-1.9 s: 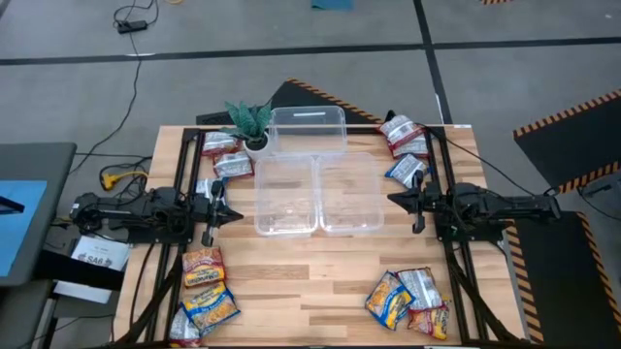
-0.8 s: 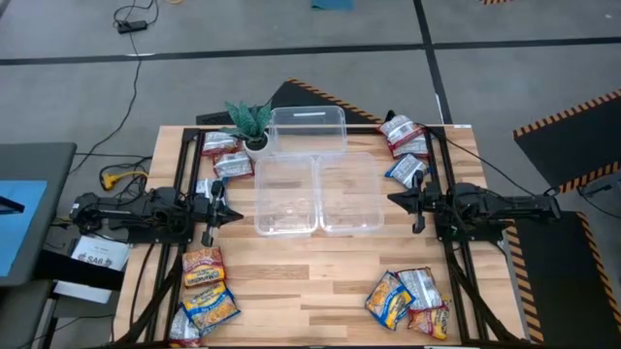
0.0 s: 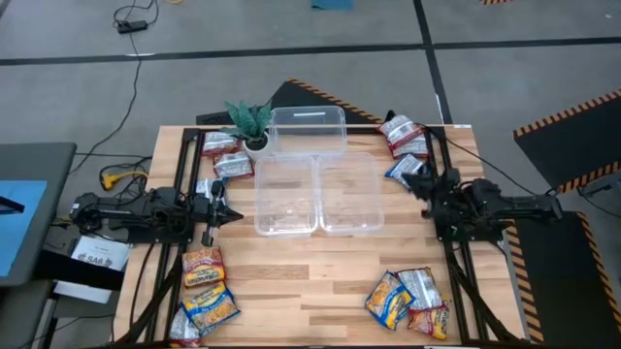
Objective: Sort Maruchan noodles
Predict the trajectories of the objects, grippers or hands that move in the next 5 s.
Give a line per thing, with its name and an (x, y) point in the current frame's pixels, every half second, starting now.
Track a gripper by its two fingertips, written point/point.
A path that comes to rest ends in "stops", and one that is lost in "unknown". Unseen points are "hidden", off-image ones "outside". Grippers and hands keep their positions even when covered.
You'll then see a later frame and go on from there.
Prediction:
red noodle packet: (401, 131) (401, 131) (401, 131) (401, 131) (401, 131) (401, 131) (399, 124) (360, 126) (343, 130) (331, 136) (320, 141)
robot's right gripper: (402, 173)/(402, 173) (406, 140)/(416, 139) (402, 131)/(414, 136) (399, 132)/(410, 138) (396, 136)/(406, 140) (401, 138)/(401, 138) (405, 120)/(405, 120) (365, 123)/(365, 123) (330, 125)/(330, 125) (327, 127)/(334, 122) (354, 148)/(364, 137)

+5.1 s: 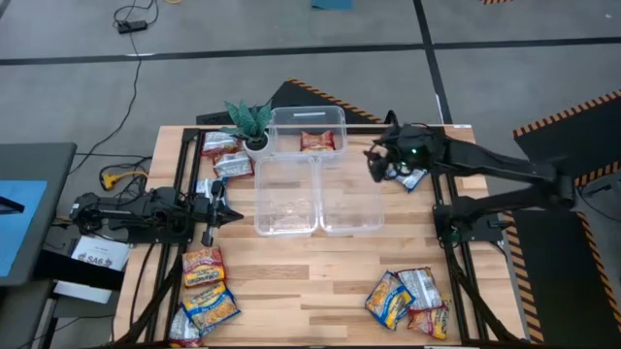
blue noodle packet: (408, 172) (408, 172) (408, 172) (408, 172) (409, 172) (407, 167) (389, 153) (355, 190) (350, 200) stops
robot's left gripper: (243, 218)/(243, 218) (243, 217)/(243, 217) (243, 217)/(243, 217) (243, 217)/(243, 217) (243, 217)/(243, 217) (243, 217)/(243, 217) (243, 217)/(243, 217) (243, 217)/(243, 217) (243, 217)/(243, 217) (242, 209)/(242, 209) (226, 180)/(232, 184)
robot's right gripper: (365, 154)/(375, 143) (400, 175)/(413, 168) (400, 170)/(414, 167) (403, 168)/(417, 170) (414, 171)/(415, 171) (414, 165)/(414, 165) (394, 147)/(394, 147) (357, 188)/(358, 188) (352, 185)/(359, 178) (382, 186)/(391, 175) (384, 181)/(395, 171)

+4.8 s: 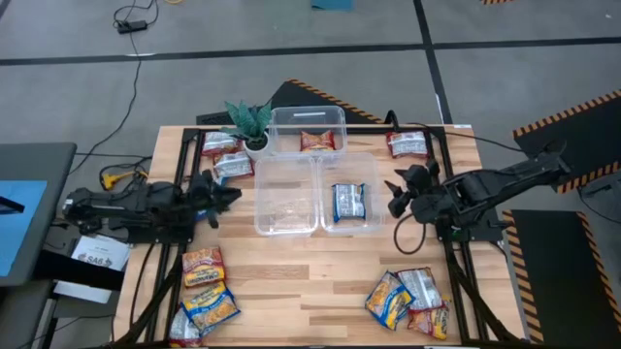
blue noodle packet: (211, 198) (211, 198) (211, 198) (213, 196) (223, 192) (258, 185) (292, 178) (324, 173) (348, 177) (352, 187) (348, 200)
robot's left gripper: (241, 190)/(242, 193) (214, 183)/(223, 186) (217, 188)/(227, 189) (220, 190)/(222, 191) (220, 180)/(220, 180) (228, 165)/(228, 165) (277, 165)/(277, 165) (327, 174)/(327, 174) (351, 179)/(351, 179) (352, 180)/(352, 181) (349, 175)/(350, 186)
robot's right gripper: (385, 182)/(396, 171) (382, 181)/(393, 171) (382, 181)/(393, 171) (382, 181)/(393, 171) (382, 181)/(393, 171) (381, 181)/(392, 171) (375, 182)/(386, 171) (379, 168)/(391, 158) stops

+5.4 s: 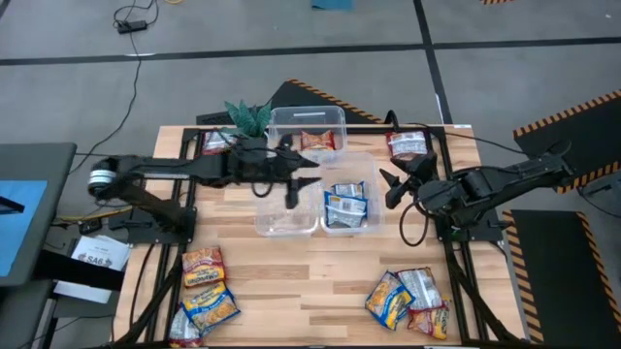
robot's left gripper: (317, 168)/(319, 179) (275, 194)/(276, 205) (251, 192)/(250, 203) stops
robot's right gripper: (380, 170)/(391, 160) (388, 176)/(399, 167) (389, 193)/(399, 183) (391, 186)/(402, 178) (395, 167)/(407, 162) (410, 143)/(421, 143) (411, 142)/(423, 144) (405, 143)/(416, 146) (403, 147)/(411, 149) (405, 153)/(406, 153) (408, 143)/(408, 143)

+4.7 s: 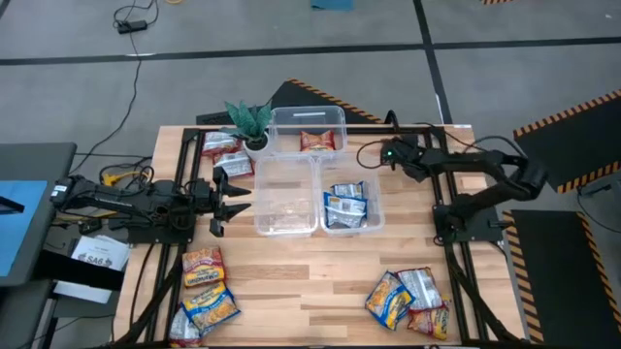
red noodle packet: hidden (403, 144) (378, 136) (340, 128) (322, 138) stops
robot's left gripper: (251, 192)/(250, 203) (250, 192)/(250, 203) (250, 191)/(250, 203) (250, 191)/(249, 202) (250, 191)/(249, 202) (250, 191)/(250, 202) (250, 191)/(250, 202) (250, 182)/(253, 191) (222, 168)/(231, 171) (224, 167)/(233, 169) (227, 173)/(229, 174)
robot's right gripper: (404, 150)/(404, 150) (407, 139)/(407, 139) (391, 128)/(391, 128) (343, 115)/(343, 115) (324, 115)/(329, 113) (354, 146)/(365, 135) (374, 176)/(384, 165) (368, 204)/(370, 188) (367, 203)/(369, 187) (365, 205)/(367, 190) (363, 206)/(365, 191)

